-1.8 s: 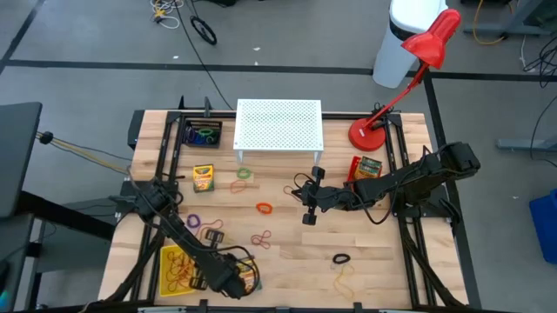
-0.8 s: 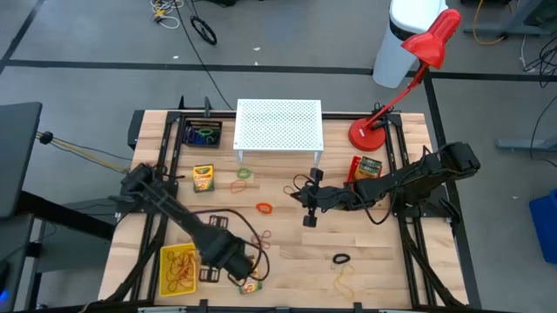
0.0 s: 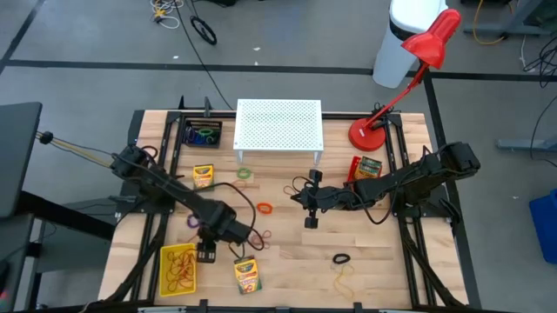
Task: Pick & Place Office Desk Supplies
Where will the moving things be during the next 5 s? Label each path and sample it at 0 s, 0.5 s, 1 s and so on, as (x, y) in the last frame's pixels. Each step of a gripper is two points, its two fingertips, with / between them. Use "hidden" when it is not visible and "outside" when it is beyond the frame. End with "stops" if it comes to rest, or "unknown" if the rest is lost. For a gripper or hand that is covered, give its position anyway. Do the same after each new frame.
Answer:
robot's left gripper: (205, 239)/(203, 250) (199, 242)/(198, 250) (200, 245)/(199, 254) (197, 245)/(196, 251) (203, 249)/(203, 249) (175, 264)/(175, 264) (183, 260)/(182, 268) (192, 256)/(192, 257) (200, 267)/(199, 268) (230, 244)/(230, 244) (250, 197)/(250, 198)

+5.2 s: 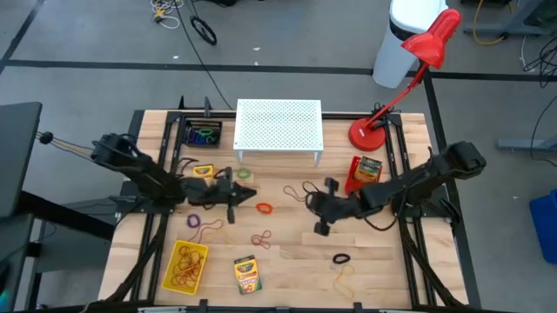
black hair tie: (341, 258) (341, 258) (341, 258) (340, 257) (324, 223) (305, 200) (300, 196) (299, 196) hidden hidden hidden
robot's left gripper: (257, 191)/(257, 193) (275, 206)/(275, 208) (281, 204)/(281, 210) (281, 202)/(281, 208) (283, 197)/(283, 202) (285, 196)/(287, 201) (299, 196)/(302, 205) (300, 198)/(301, 199) (282, 180)/(283, 182) (223, 139)/(225, 139) (203, 129)/(204, 130)
robot's right gripper: (308, 207)/(308, 206) (334, 252)/(336, 242) (343, 255)/(344, 243) (343, 257)/(343, 250) (327, 227)/(328, 225) (304, 194)/(304, 193) (303, 194)/(303, 192) (301, 194)/(302, 192) (304, 196)/(309, 185) (305, 192)/(305, 190) (302, 193)/(302, 192)

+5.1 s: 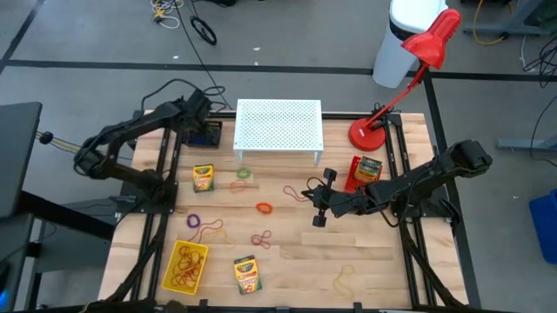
orange rubber band: (238, 186) (238, 186) (238, 186) (238, 186) (238, 186) (238, 186) (238, 186) hidden hidden (189, 263) (189, 263)
robot's left gripper: (204, 130)/(205, 131) (200, 131)/(207, 135) (212, 124)/(214, 125) (236, 164)/(236, 164) (241, 189)/(242, 191) (239, 188)/(242, 194) (241, 195)/(242, 196) (242, 210)/(242, 210) (213, 252)/(213, 252) (187, 261)/(187, 261) (185, 260)/(187, 264)

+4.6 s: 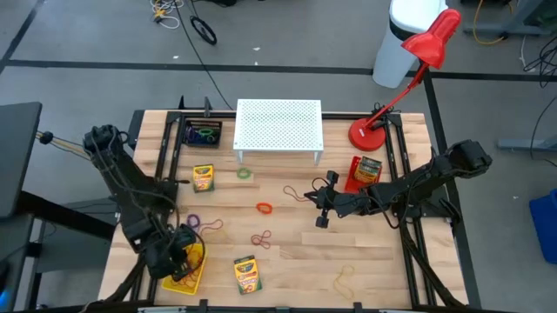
robot's left gripper: (187, 261)/(187, 261) (185, 260)/(187, 265) (179, 259)/(183, 266) (183, 255)/(189, 268) (187, 265)/(190, 279) (180, 255)/(186, 267) (183, 260)/(189, 271) (180, 265)/(188, 285) (192, 268)/(198, 285) (211, 257)/(212, 262) (239, 259)/(239, 259)

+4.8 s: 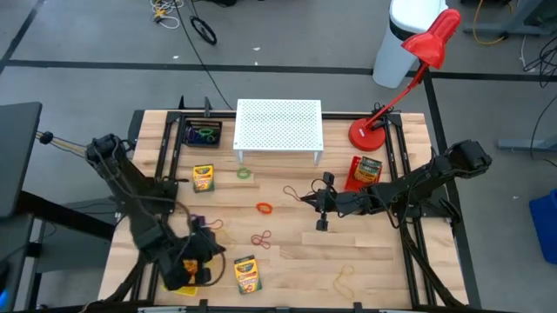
red rubber band: (206, 230) (206, 230) (206, 230) (206, 230) (206, 230) hidden hidden hidden hidden (219, 220) hidden
robot's left gripper: (225, 250)/(225, 250) (253, 232)/(253, 233) (259, 184)/(259, 185) (257, 199)/(258, 200) (228, 221)/(229, 226) (222, 225)/(223, 232) (222, 230)/(222, 231) (229, 224)/(229, 224) (227, 215)/(227, 215) (220, 216)/(220, 216) (218, 226)/(219, 229)

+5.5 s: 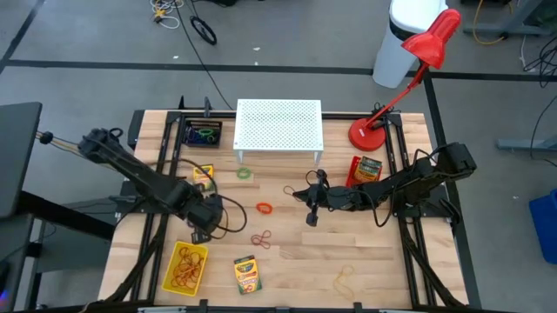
robot's left gripper: (209, 219)/(209, 219) (192, 248)/(192, 248) (180, 270)/(180, 270) (179, 264)/(182, 269) (178, 255)/(188, 264) (173, 240)/(183, 250) (168, 231)/(180, 242) (168, 233)/(176, 243) (216, 255)/(216, 256) (244, 222)/(244, 222) (257, 195)/(258, 199)

